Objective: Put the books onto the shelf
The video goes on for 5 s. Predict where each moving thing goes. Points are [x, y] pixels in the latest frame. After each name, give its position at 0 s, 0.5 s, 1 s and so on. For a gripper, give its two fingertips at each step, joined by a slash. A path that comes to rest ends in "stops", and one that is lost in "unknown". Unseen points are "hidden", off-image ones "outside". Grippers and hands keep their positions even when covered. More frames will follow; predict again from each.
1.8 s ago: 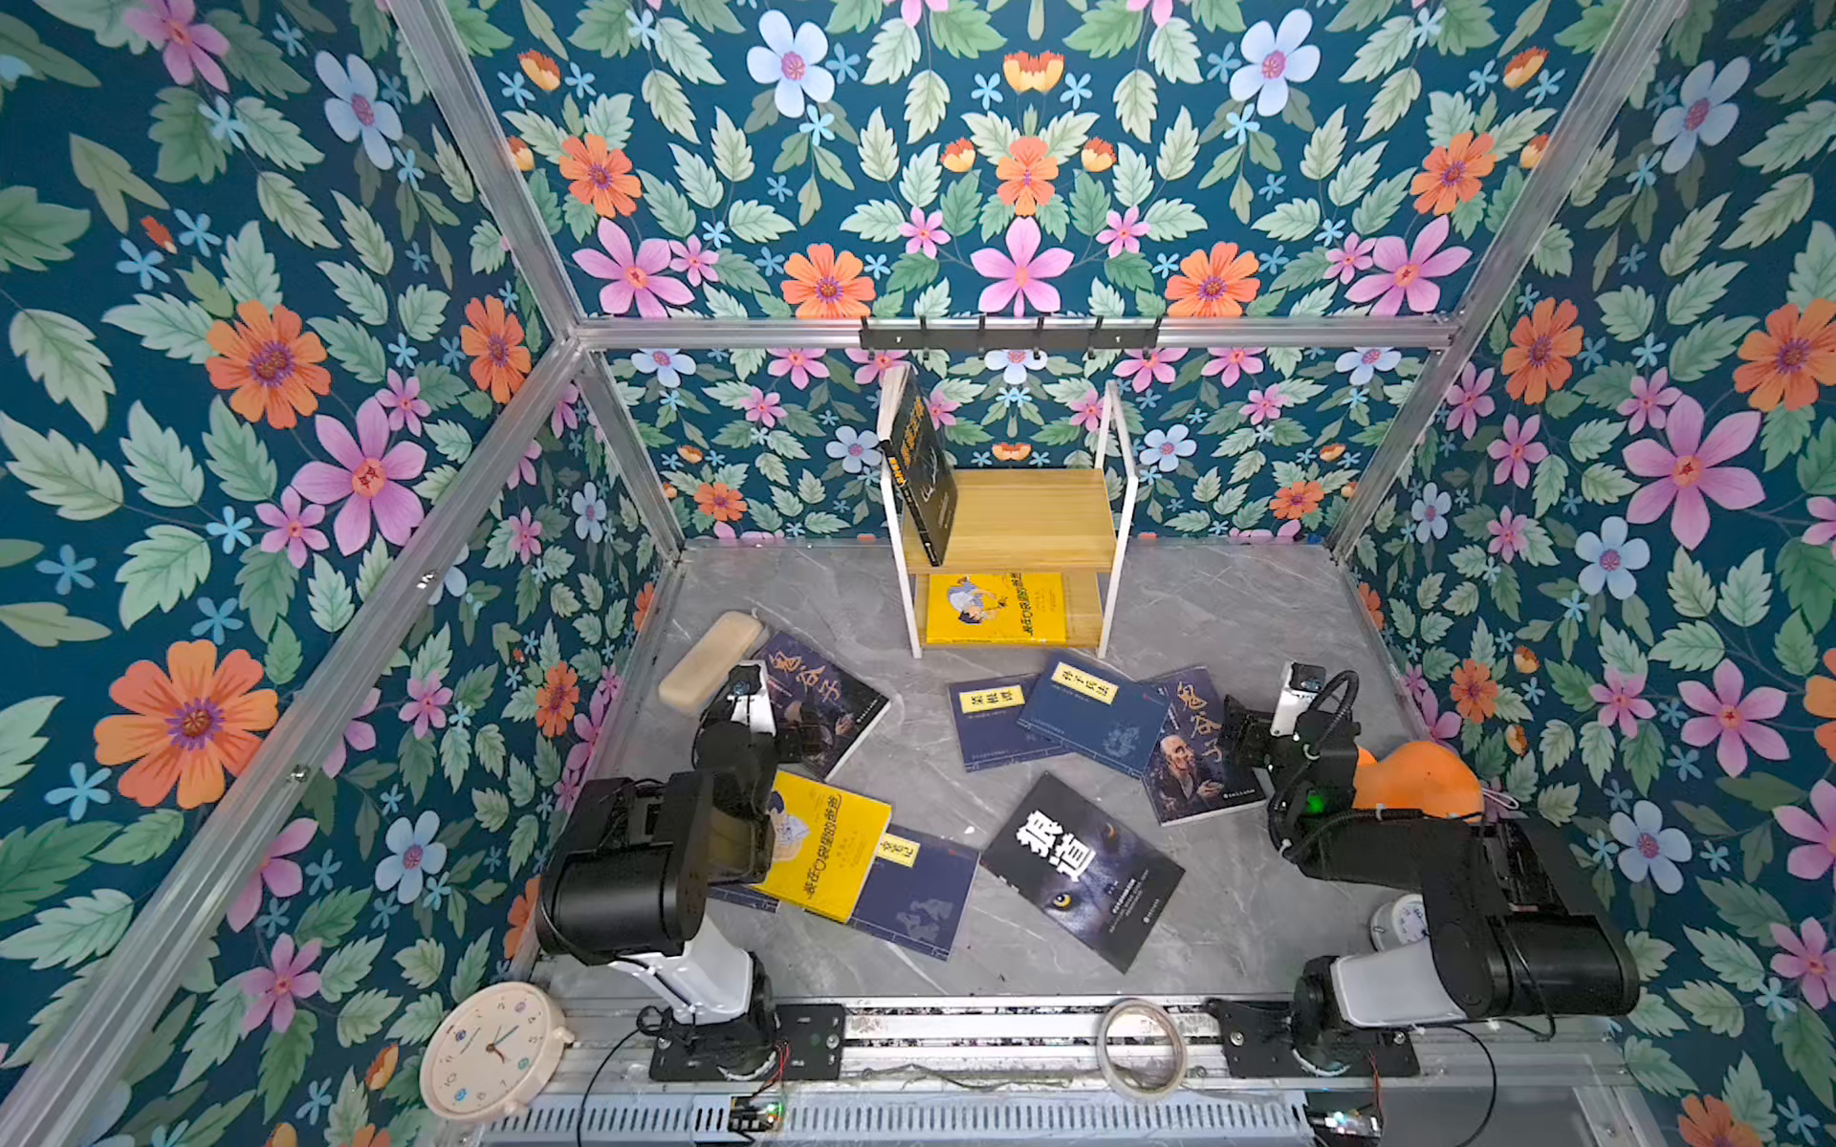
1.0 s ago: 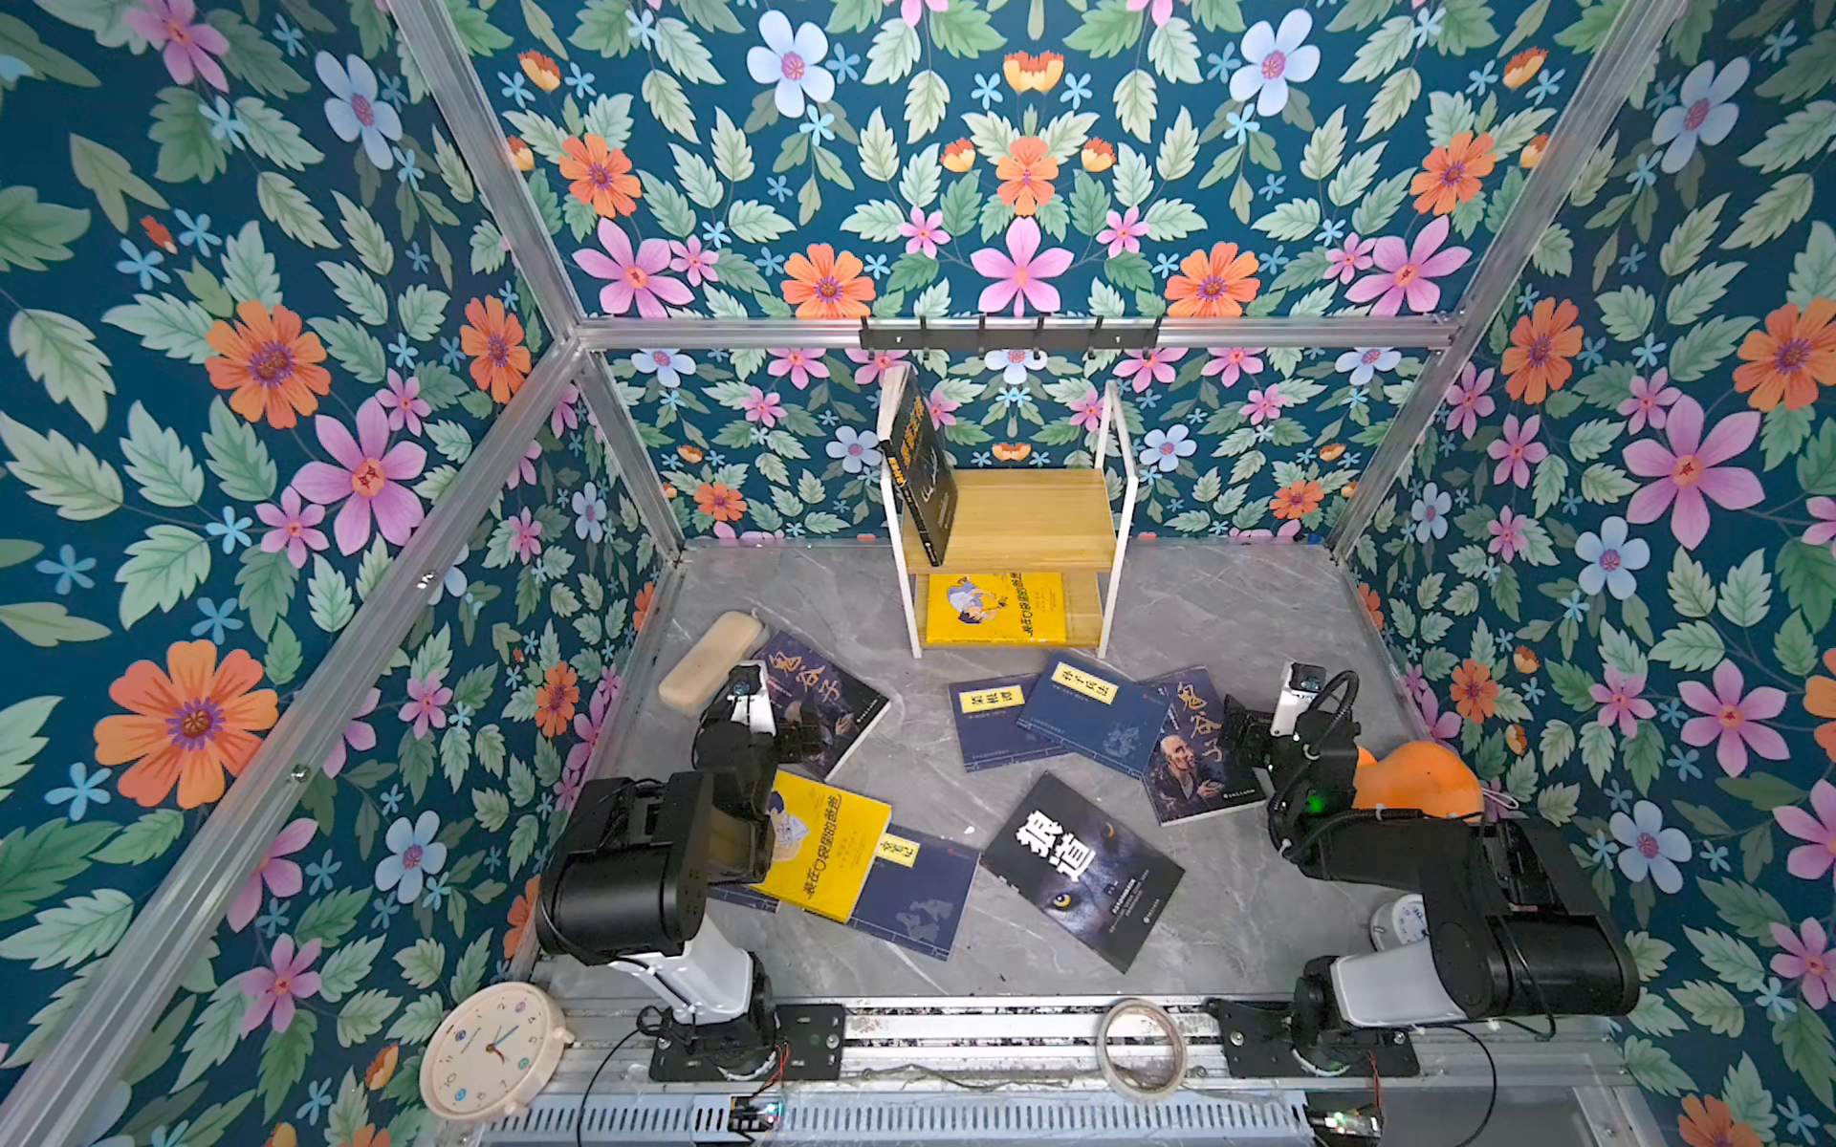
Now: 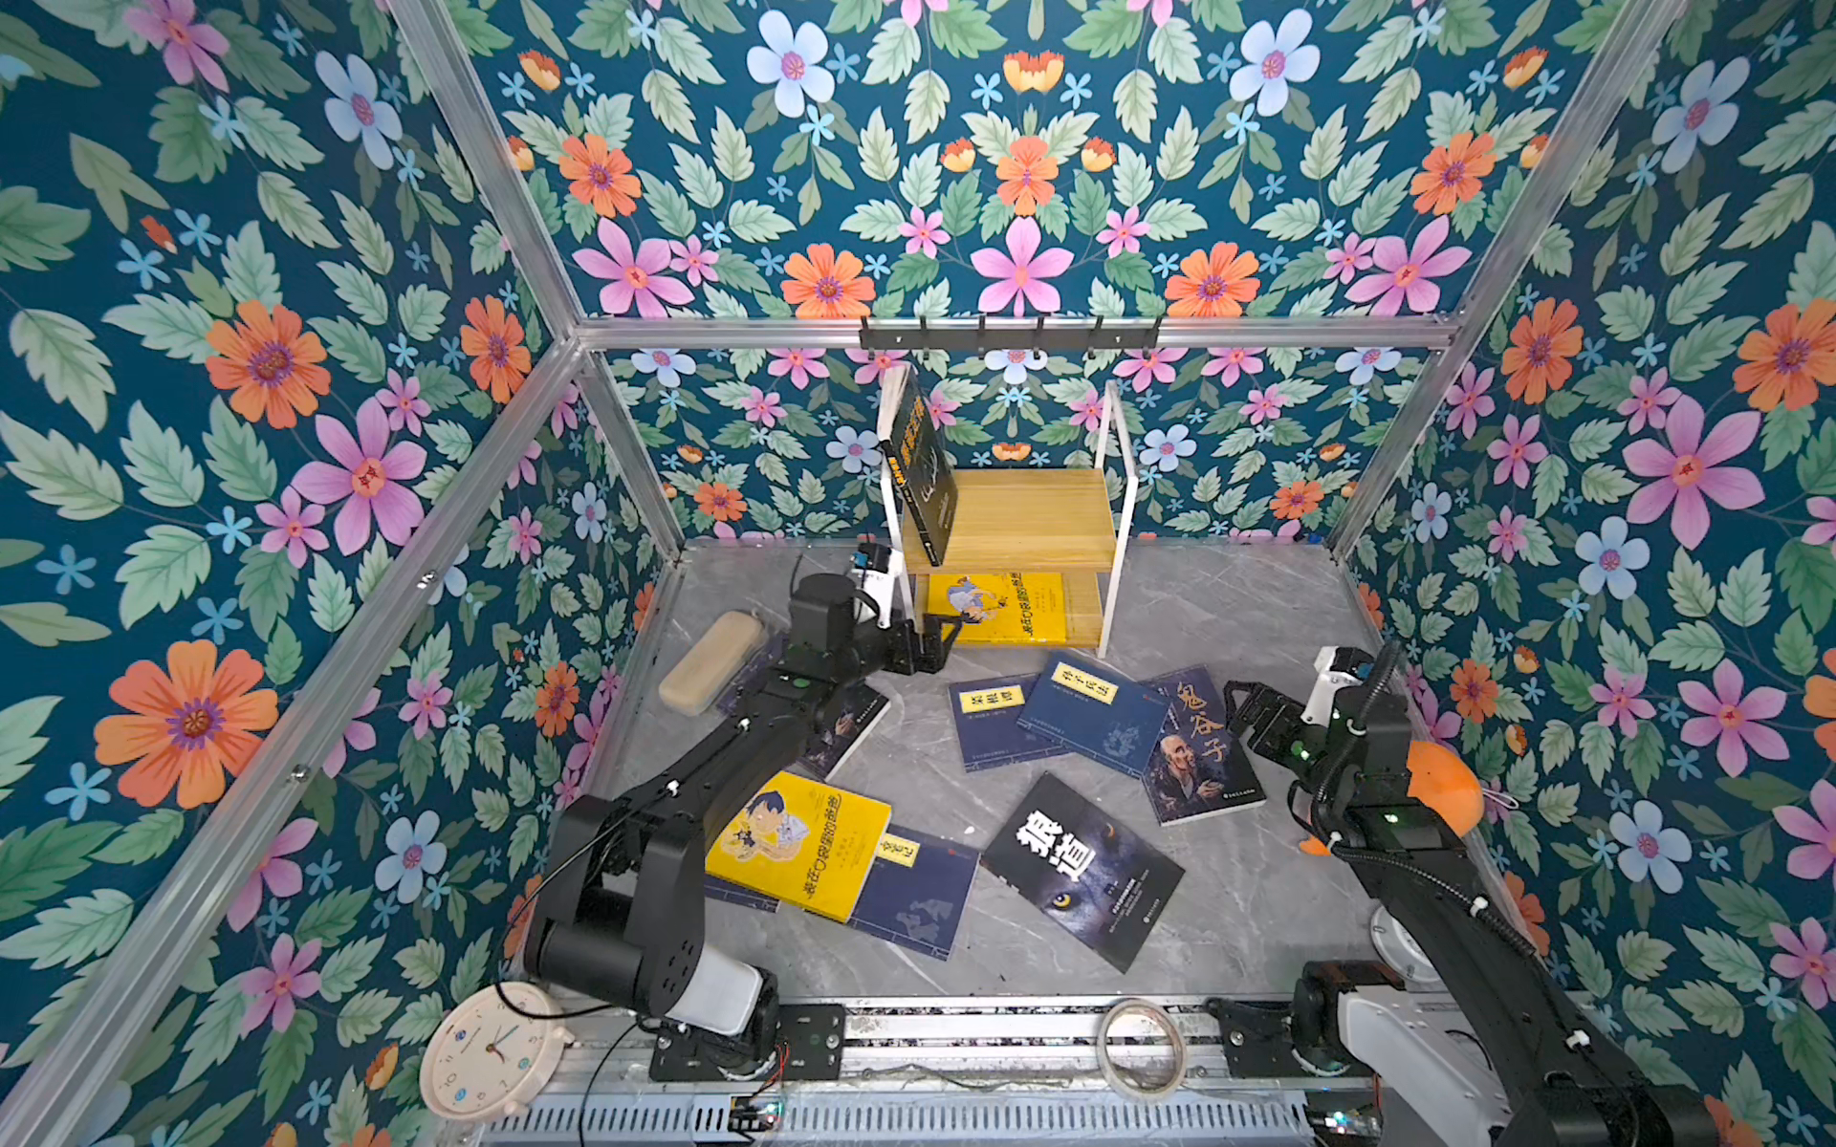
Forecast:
left gripper: [958, 617]/[950, 654] [979, 641]/[972, 674] [1000, 665]/[994, 693] [1021, 675]/[1014, 700] [1043, 670]/[1034, 692] [1059, 679]/[1050, 699] [1059, 692]/[1050, 710] [1059, 701]/[1050, 719] [1059, 696]/[1050, 718] stops
right gripper: [1228, 705]/[1231, 682] [1212, 707]/[1216, 684] [1197, 708]/[1202, 685] [1179, 708]/[1184, 688] [1159, 708]/[1166, 692] [1150, 707]/[1159, 692] [1150, 703]/[1159, 688] [1152, 699]/[1159, 684] [1157, 695]/[1161, 679] [1119, 740]/[1139, 718] [1096, 777]/[1125, 743]

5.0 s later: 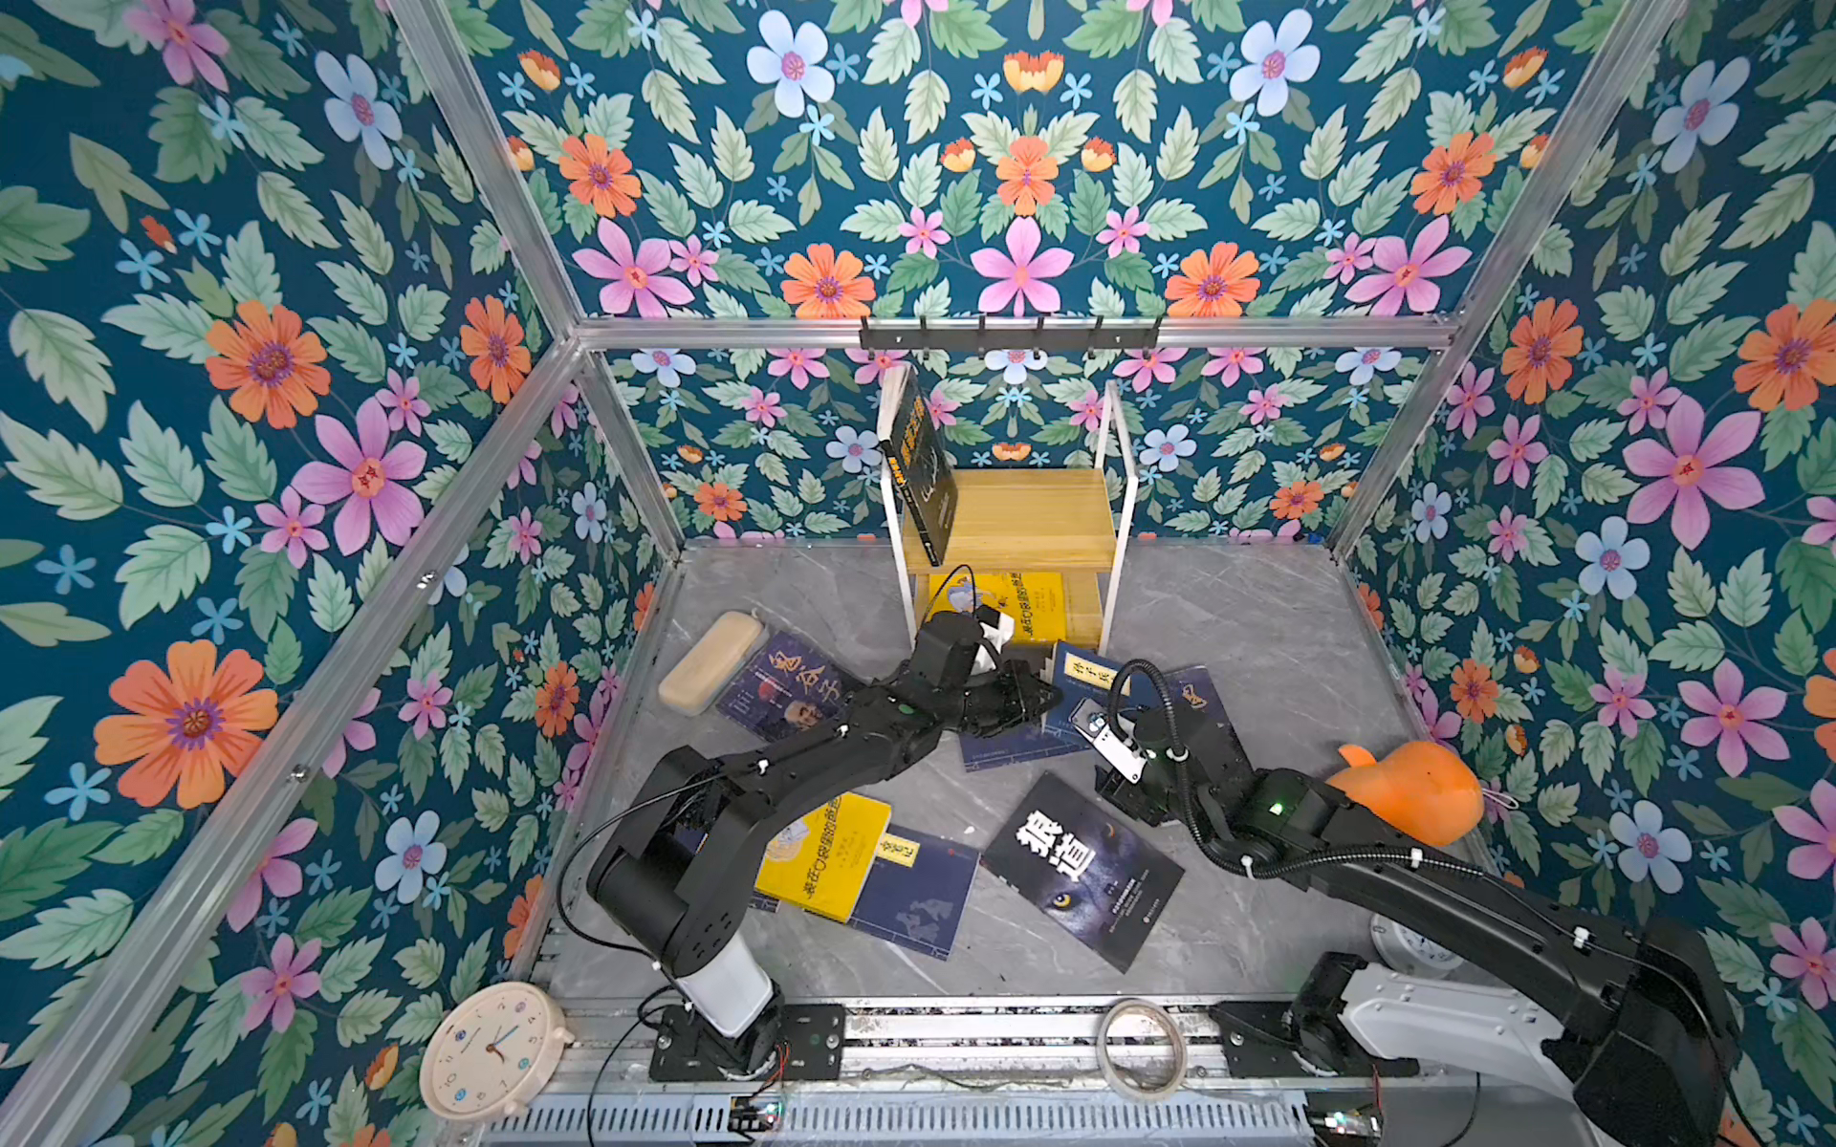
blue book with yellow label: [1105, 711] [1101, 709] [1100, 707] [1089, 675] [1058, 571] [1021, 478] [985, 477] [950, 476] stops
left gripper: [1061, 682]/[1056, 705] [1065, 675]/[1060, 700] [1032, 646]/[1023, 671] [951, 640]/[938, 671] [898, 667]/[884, 706] [890, 683]/[876, 723] stops
right gripper: [1096, 777]/[1125, 743] [1102, 779]/[1119, 741] [1115, 772]/[1125, 740] [1115, 741]/[1127, 721] [1079, 641]/[1093, 630] [1028, 547]/[1043, 539] [989, 544]/[1003, 537] [950, 542]/[964, 536] [941, 556]/[961, 545] [955, 562]/[978, 548] [958, 553]/[976, 536]

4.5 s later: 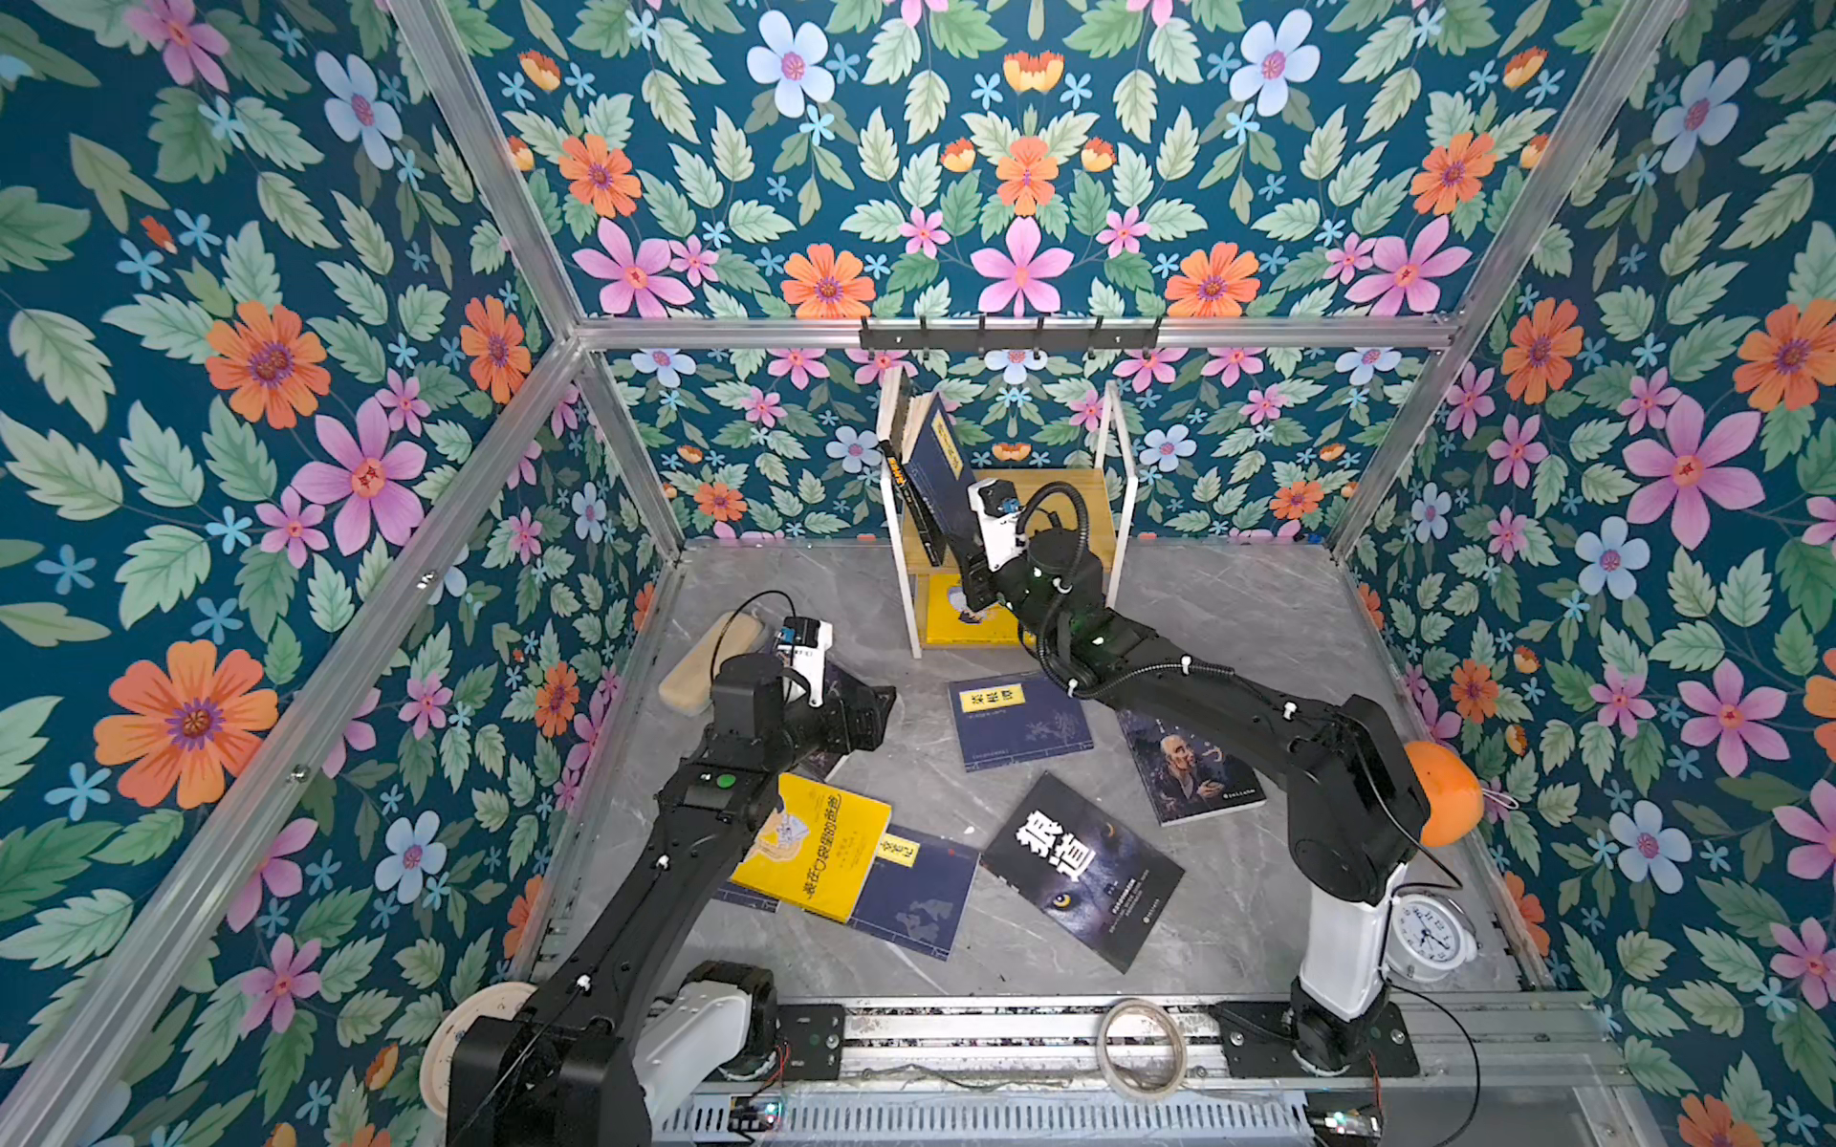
left gripper: [895, 685]/[881, 725] [891, 688]/[877, 725] [887, 691]/[872, 725] [884, 694]/[869, 725] [884, 694]/[869, 725] [884, 694]/[869, 725] [885, 693]/[870, 724] [888, 690]/[874, 721] [898, 684]/[884, 713] [928, 700]/[915, 721] [950, 717]/[938, 732]
right gripper: [955, 562]/[978, 548] [958, 553]/[976, 536] [961, 544]/[974, 525] [963, 536]/[971, 516] [956, 534]/[965, 514] [950, 533]/[958, 513] [966, 531]/[974, 510] [1008, 555]/[1014, 532] [1053, 667]/[1057, 644] [1065, 700]/[1070, 679] [1055, 702]/[1061, 682]

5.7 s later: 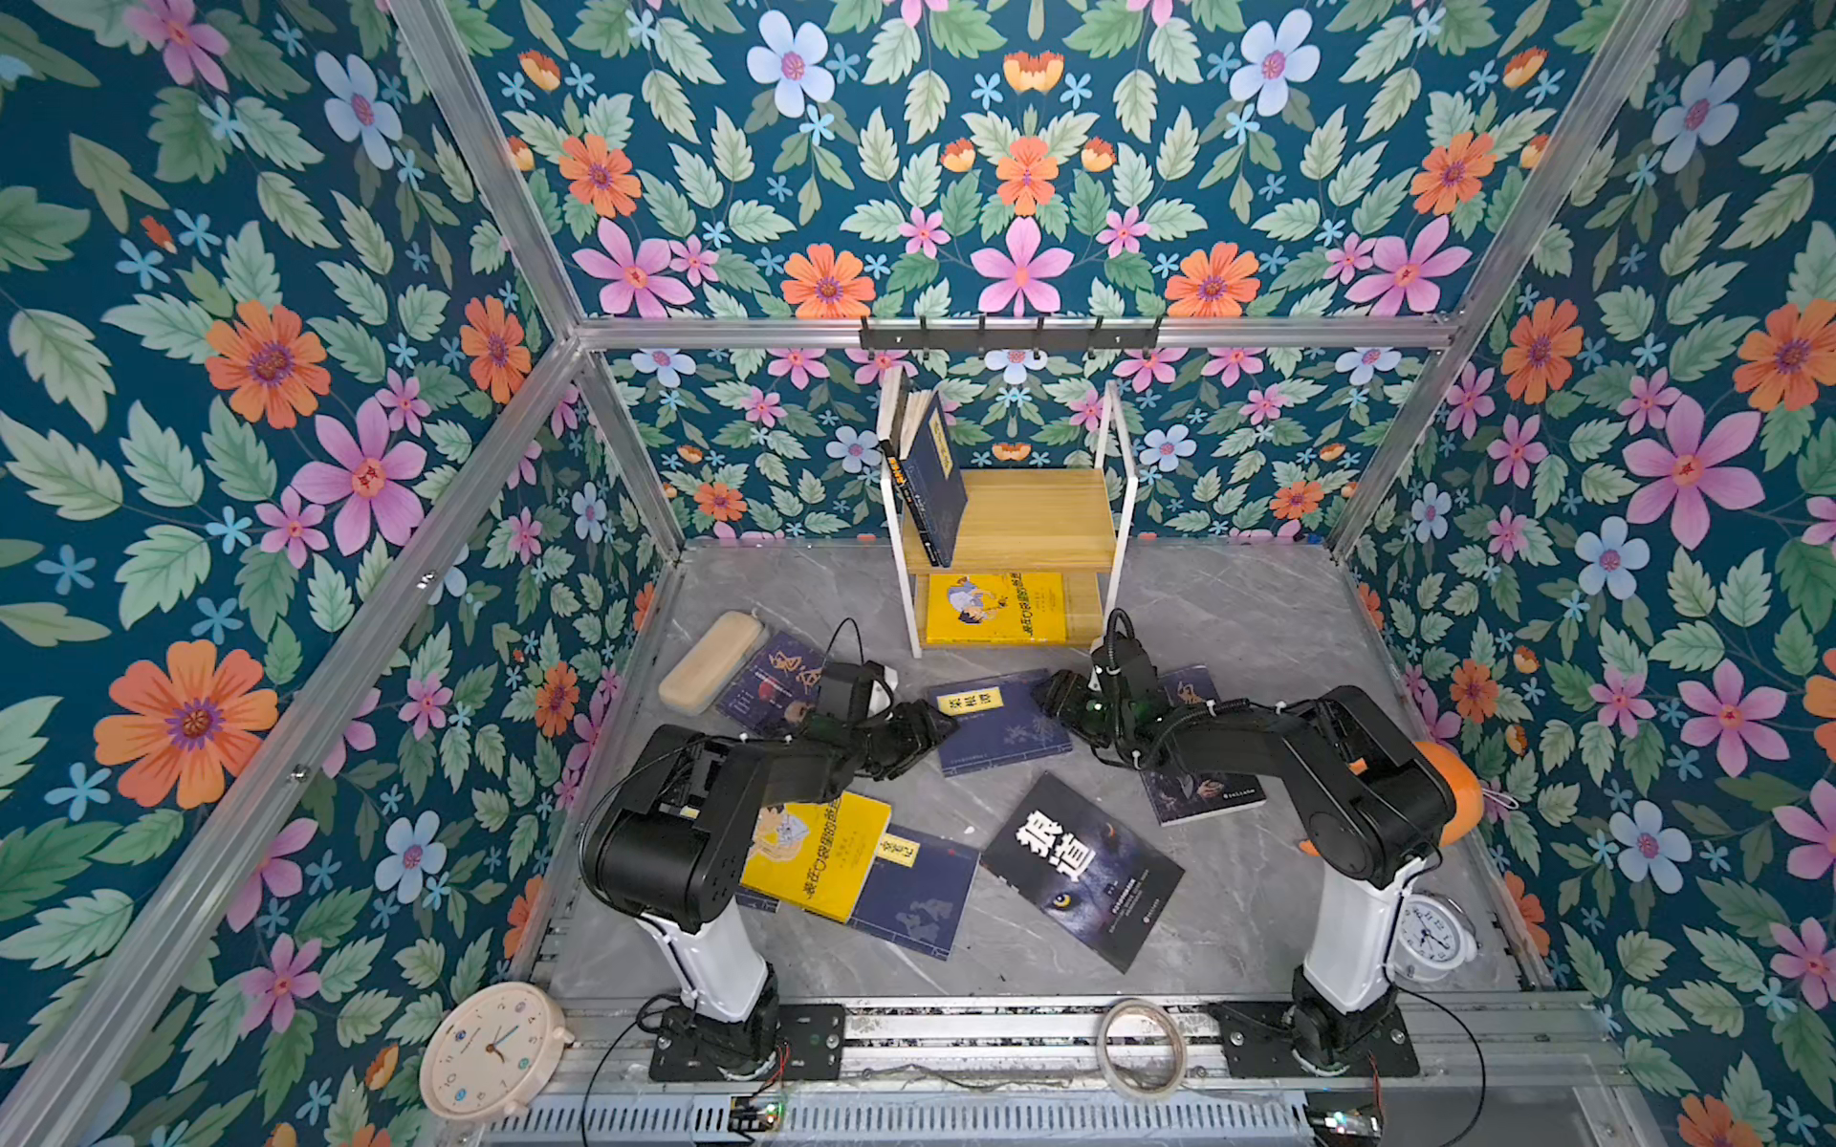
left gripper: [958, 723]/[947, 737] [954, 729]/[943, 741] [948, 732]/[937, 743] [944, 734]/[935, 746] [944, 733]/[935, 744] [944, 725]/[935, 737] [944, 724]/[935, 737] [942, 721]/[933, 735] [939, 714]/[929, 729] [943, 700]/[931, 721] [939, 683]/[925, 712]
right gripper: [1033, 697]/[1041, 680] [1027, 693]/[1035, 678] [1024, 690]/[1032, 676] [1023, 689]/[1031, 674] [1032, 692]/[1040, 677] [1045, 698]/[1053, 681] [967, 752]/[991, 725] [958, 773]/[975, 735] [966, 770]/[976, 731] [974, 761]/[983, 728] [982, 752]/[991, 725]

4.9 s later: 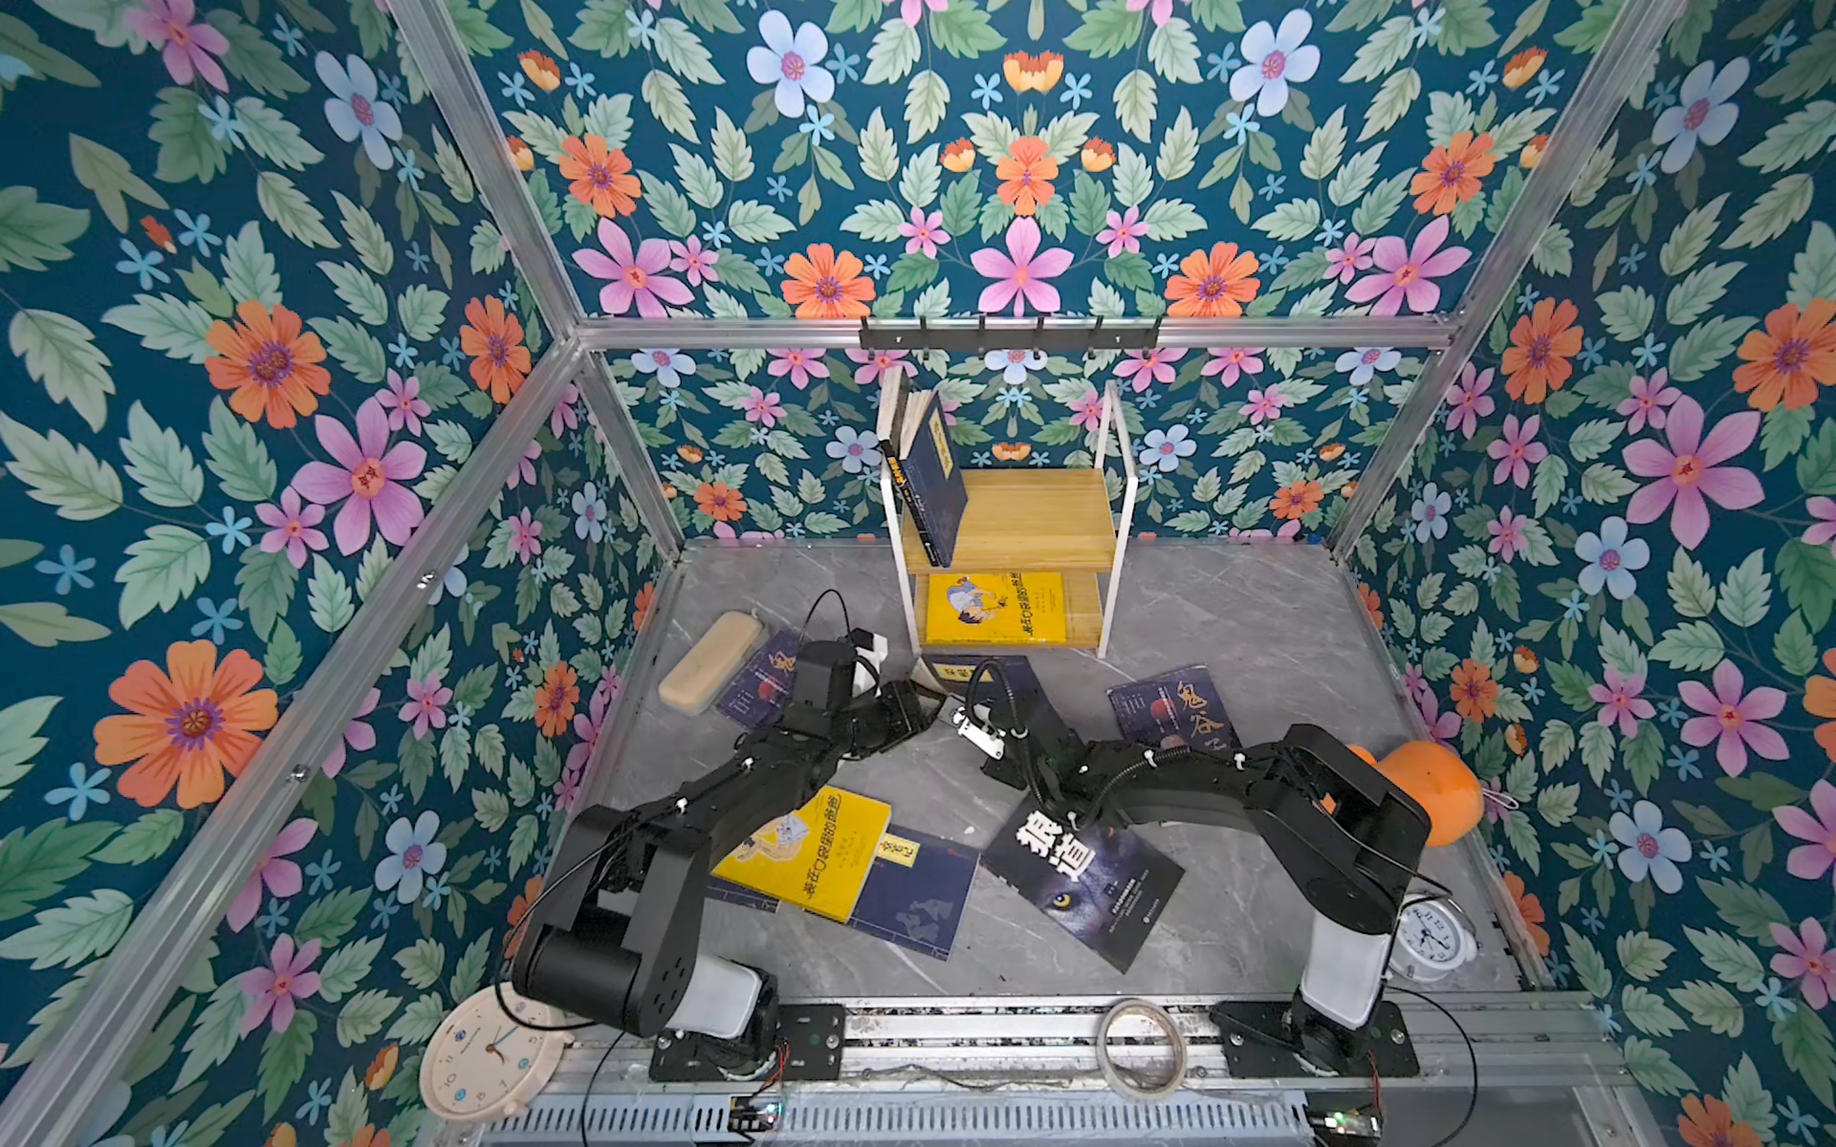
navy book with yellow label: [987, 703] [968, 691] [993, 610] [1030, 513] [1001, 493] [974, 483] [959, 483] stops
left gripper: [950, 691]/[935, 717] [897, 653]/[883, 691] [885, 655]/[871, 696] [884, 668]/[869, 708] [892, 670]/[877, 710] [898, 673]/[882, 713] [901, 675]/[884, 715] [901, 677]/[884, 717] [895, 674]/[881, 714] stops
right gripper: [981, 754]/[990, 725] [986, 742]/[997, 721] [1011, 674]/[1024, 657] [1041, 591]/[1056, 579] [996, 560]/[1013, 555] [968, 546]/[985, 543] [957, 548]/[974, 544] [950, 553]/[967, 548] [947, 565]/[970, 553] [953, 579]/[973, 562] [944, 568]/[961, 548]

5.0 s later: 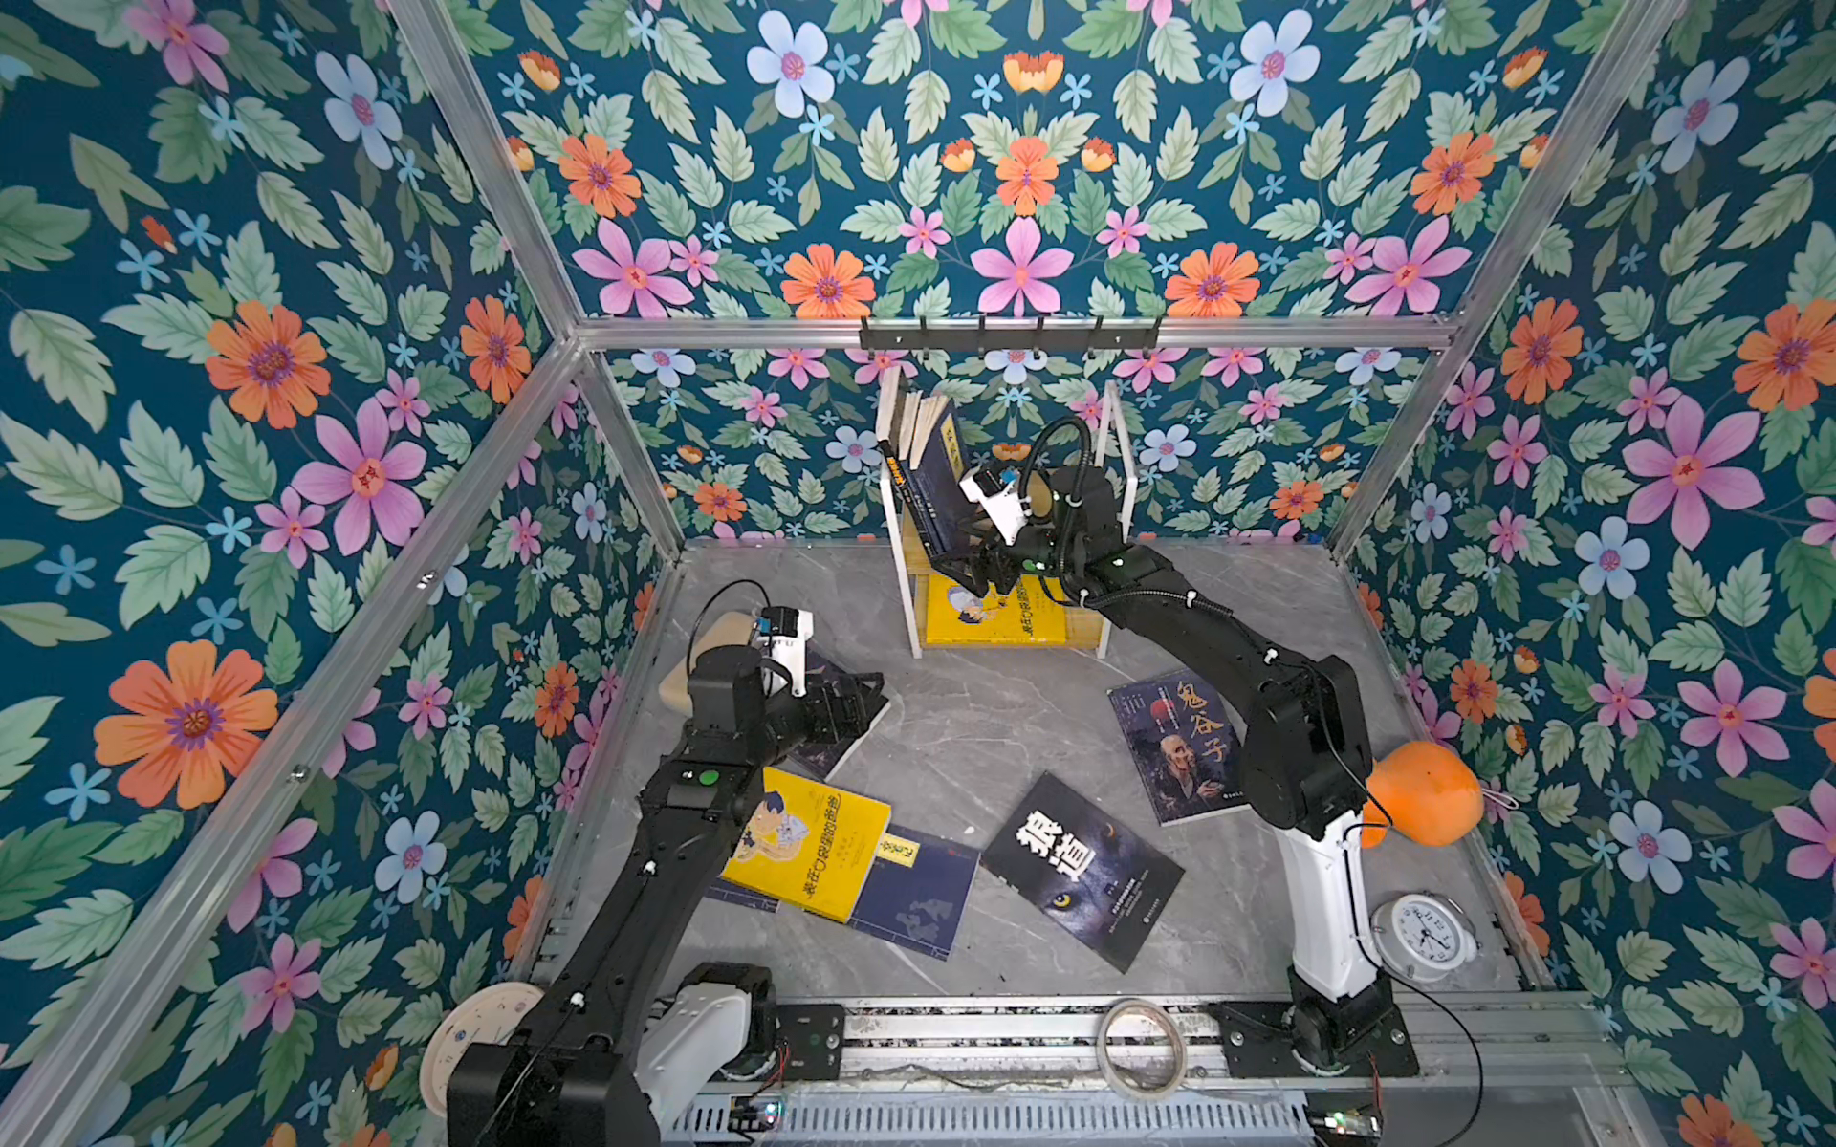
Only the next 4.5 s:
right gripper: [944, 568]/[961, 548] [941, 562]/[958, 542] [944, 550]/[958, 530] [945, 546]/[960, 526] [953, 539]/[967, 519] [984, 508]/[993, 485] [993, 462]/[998, 439] [973, 460]/[979, 439] [958, 461]/[965, 441] [950, 465]/[960, 445]

